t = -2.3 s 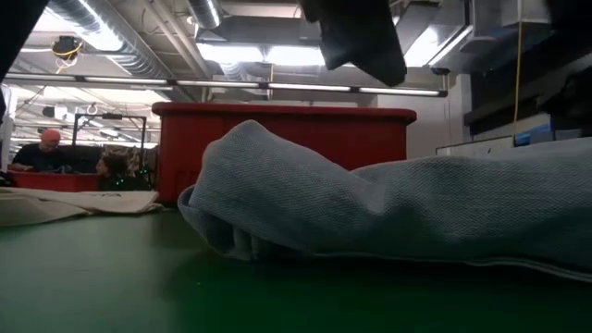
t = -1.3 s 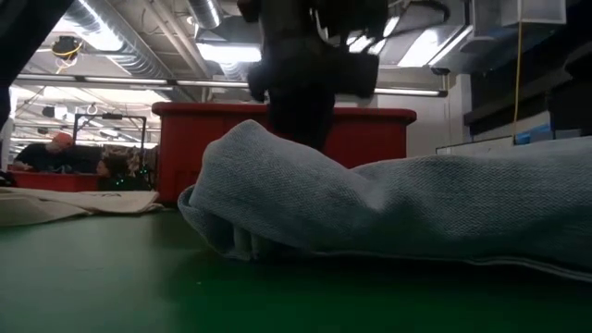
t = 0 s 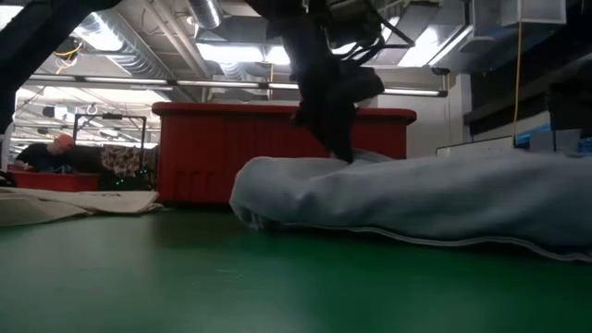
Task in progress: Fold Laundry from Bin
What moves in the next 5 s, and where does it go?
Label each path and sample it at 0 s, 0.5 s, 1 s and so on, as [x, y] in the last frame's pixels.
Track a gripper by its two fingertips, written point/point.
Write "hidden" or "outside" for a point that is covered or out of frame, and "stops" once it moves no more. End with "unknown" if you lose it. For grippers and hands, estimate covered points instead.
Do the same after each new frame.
light blue jeans: [430, 197] [433, 200] [436, 202] [441, 202] [446, 201] [449, 201] [449, 201] [449, 202] stops
left gripper: [350, 164]/[346, 166] [343, 178]/[341, 177] [339, 189]/[337, 185] [341, 191]/[338, 187] [343, 193]/[340, 189] [347, 177]/[339, 172] [352, 139]/[336, 131] [333, 159]/[331, 155] [314, 187]/[319, 184] [308, 200]/[313, 197] [317, 188]/[322, 185]
right gripper: outside outside outside outside outside [572, 191]/[583, 189] [557, 181]/[572, 178] [545, 188]/[556, 186] [542, 200]/[550, 199] [543, 202]/[551, 202] [548, 175]/[555, 174]

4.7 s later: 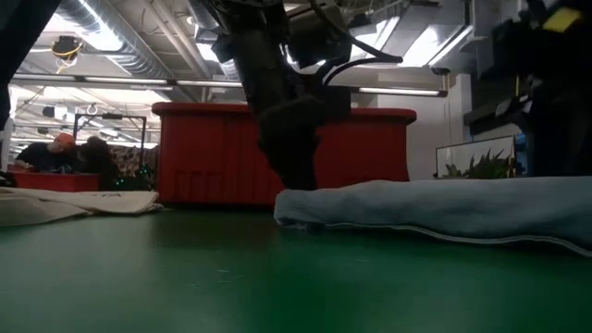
light blue jeans: [449, 207] [449, 206] [449, 208] [449, 211] [449, 208] [449, 208] [449, 208] [449, 208] [443, 209] [447, 211] [471, 216]
left gripper: [305, 205]/[311, 203] [325, 176]/[329, 173] [318, 187]/[325, 184] [314, 202]/[322, 198] [325, 188]/[330, 185] [287, 96]/[292, 93] [256, 22]/[261, 19] outside outside outside outside
right gripper: [543, 203]/[551, 203] [551, 155]/[558, 154] outside outside outside outside [413, 119]/[432, 121] [349, 179]/[356, 181] [331, 194]/[340, 197] [338, 200]/[348, 203] [373, 205]/[387, 208]

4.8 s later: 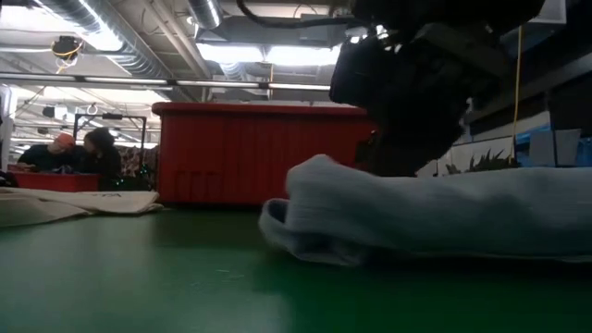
light blue jeans: [458, 214] [490, 220] [513, 222] [513, 222] [513, 222] [524, 222] [546, 223] stops
right gripper: [356, 205]/[368, 207] [398, 205]/[416, 209] [432, 191]/[453, 195] [424, 142]/[436, 148] [469, 178]/[486, 182] [503, 201]/[518, 203] [548, 178]/[562, 180] [555, 128]/[574, 130] outside outside outside

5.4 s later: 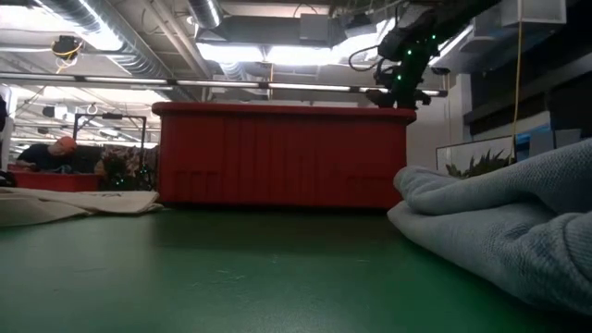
dark green garment: hidden hidden hidden hidden hidden hidden hidden hidden [376, 131] [372, 106] [353, 92]
right gripper: [376, 132]/[400, 135] [372, 132]/[401, 136] [368, 131]/[403, 135] [365, 142]/[401, 146] [365, 142]/[400, 146] [366, 141]/[397, 146] [372, 141]/[381, 143] [373, 141]/[378, 142] [363, 90]/[368, 93] [352, 44]/[355, 48] [328, 18]/[332, 22]

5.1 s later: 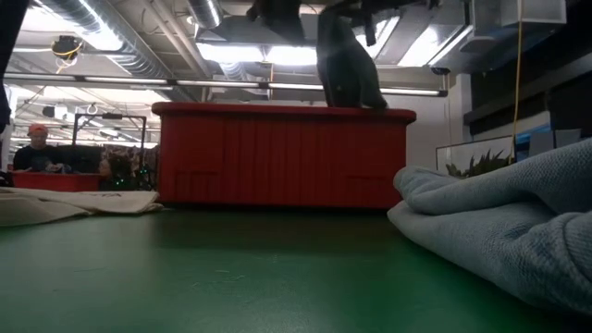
dark green garment: [349, 89] [339, 59] [338, 42] [366, 69] [395, 96] [411, 113] [409, 113] [408, 113] [387, 113] [340, 119] [238, 147]
left gripper: [298, 45]/[302, 42] [287, 41]/[301, 35] [282, 35]/[300, 28] [279, 39]/[293, 30] [276, 43]/[287, 32] [278, 44]/[287, 33] [290, 42]/[298, 33] [301, 40]/[308, 33] outside outside outside

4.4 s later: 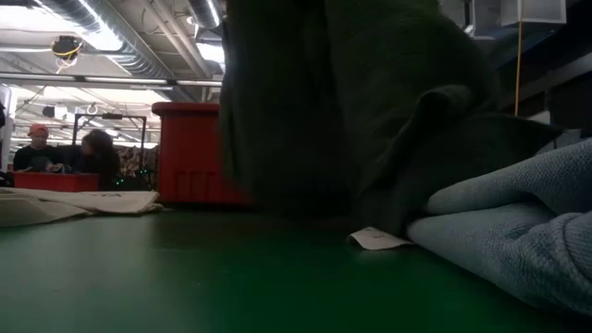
dark green garment: [361, 113] [258, 141] [208, 151] [197, 148] [180, 152] [177, 148] [208, 141] [218, 140] stops
right gripper: outside outside outside outside [116, 14]/[125, 19] [179, 8]/[189, 13] [275, 23]/[286, 28] outside outside outside outside

